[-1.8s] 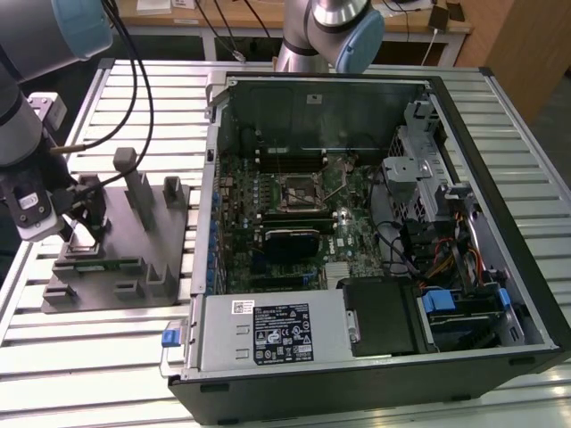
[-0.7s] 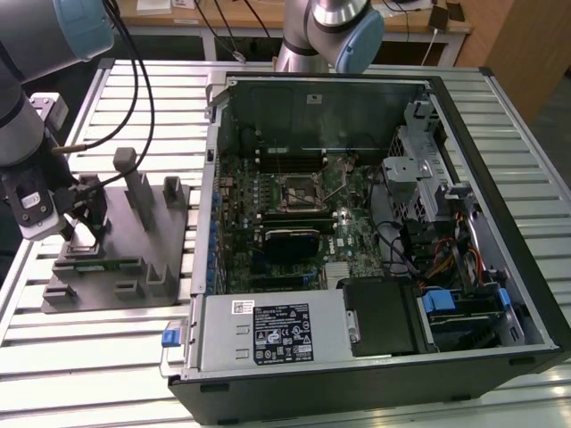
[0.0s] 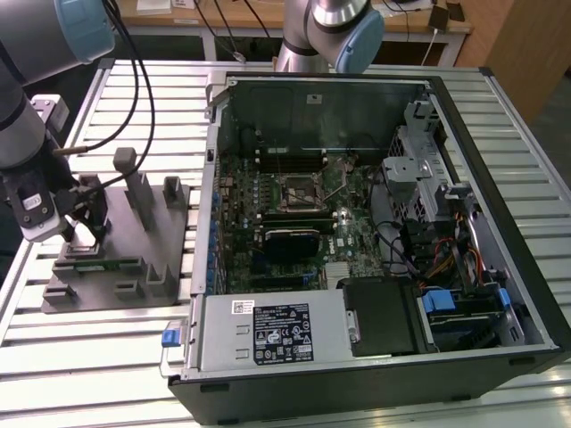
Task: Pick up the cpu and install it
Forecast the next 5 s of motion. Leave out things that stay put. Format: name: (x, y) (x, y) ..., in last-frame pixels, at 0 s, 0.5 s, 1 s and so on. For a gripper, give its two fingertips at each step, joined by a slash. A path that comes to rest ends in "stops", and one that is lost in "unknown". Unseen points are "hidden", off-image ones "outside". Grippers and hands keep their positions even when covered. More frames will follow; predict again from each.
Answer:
silver square CPU: (83, 238) (83, 238) (83, 238) (83, 238) (83, 237) (83, 237) (80, 234) (77, 229) (72, 223) (68, 215) (64, 209)
black two-finger gripper: (70, 240)/(100, 239) (70, 240)/(100, 239) (70, 240)/(100, 239) (70, 240)/(100, 239) (70, 239)/(99, 238) (70, 239)/(99, 238) (67, 235)/(97, 235) (63, 230)/(94, 229) (59, 224)/(90, 223) (54, 217)/(86, 216) (50, 212)/(83, 211)

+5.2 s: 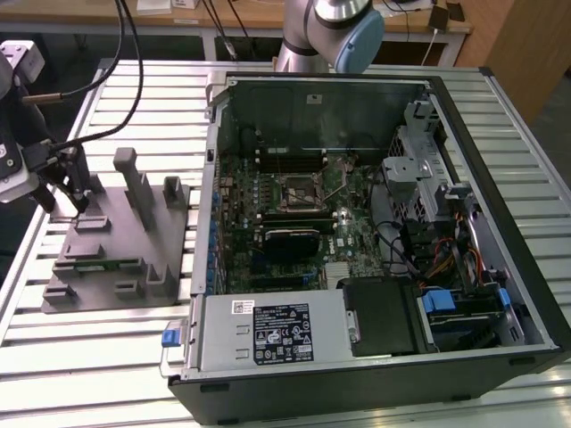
silver square CPU: (62, 207) (58, 199) (53, 192) (46, 182) (40, 172) (32, 160) (25, 149) (18, 137) (12, 128) (12, 126) (18, 126)
black two-finger gripper: (48, 210)/(81, 209) (43, 202)/(77, 201) (37, 194)/(72, 193) (30, 184)/(66, 184) (23, 174)/(60, 173) (17, 163)/(54, 162) (11, 151)/(47, 150) (5, 139)/(41, 139) (0, 130)/(36, 129) (0, 129)/(35, 128) (3, 128)/(41, 128)

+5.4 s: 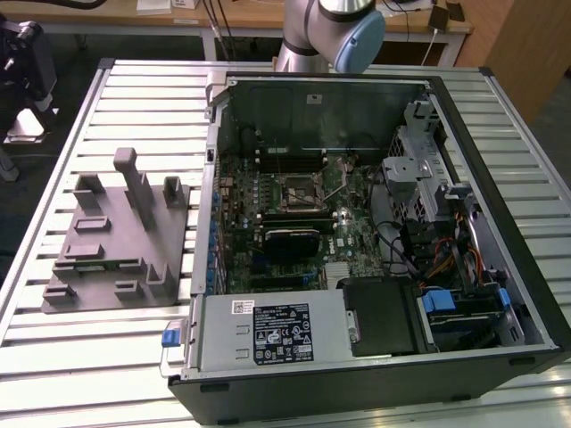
silver square CPU: (25, 126) (37, 126) (48, 126) (62, 126) (79, 126) (92, 125) (105, 125) (117, 125) (136, 125) (154, 125) (171, 125)
black two-finger gripper: (5, 128)/(47, 128) (17, 128)/(59, 128) (29, 128)/(71, 128) (43, 128)/(84, 128) (61, 128)/(100, 128) (74, 128)/(113, 128) (87, 128)/(126, 128) (99, 128)/(138, 128) (118, 128)/(157, 128) (136, 128)/(175, 128) (153, 128)/(192, 128)

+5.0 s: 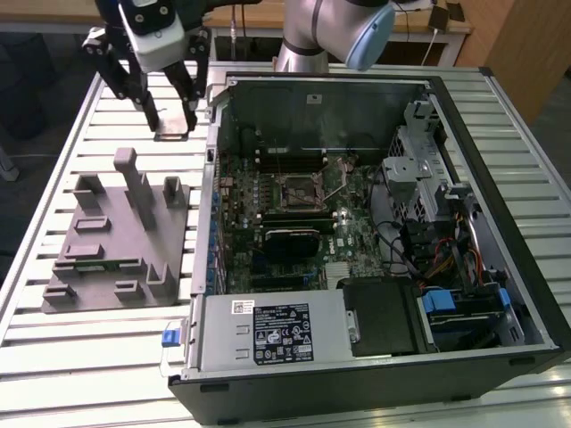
silver square CPU: (171, 125) (186, 124) (203, 124) (222, 124) (239, 124) (252, 124) (264, 129) (272, 135) (278, 141) (283, 146) (288, 152)
black two-finger gripper: (153, 128)/(192, 128) (168, 128)/(206, 128) (185, 128)/(223, 127) (204, 128)/(242, 127) (221, 128)/(258, 127) (234, 128)/(271, 127) (246, 133)/(283, 132) (255, 139)/(291, 138) (261, 145)/(296, 144) (266, 151)/(301, 150) (271, 156)/(305, 155)

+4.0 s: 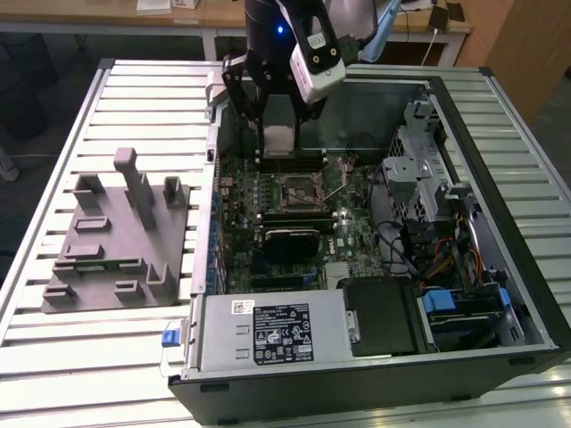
silver square CPU: (278, 141) (283, 146) (288, 152) (292, 157) (297, 162) (300, 165) (303, 168) (306, 171) (307, 172) stops
black two-finger gripper: (261, 145)/(296, 144) (266, 151)/(301, 150) (271, 156)/(305, 155) (276, 161)/(310, 160) (281, 165)/(314, 164) (285, 168)/(317, 168) (289, 171)/(320, 171) (292, 174)/(322, 174) (293, 176)/(323, 176) stops

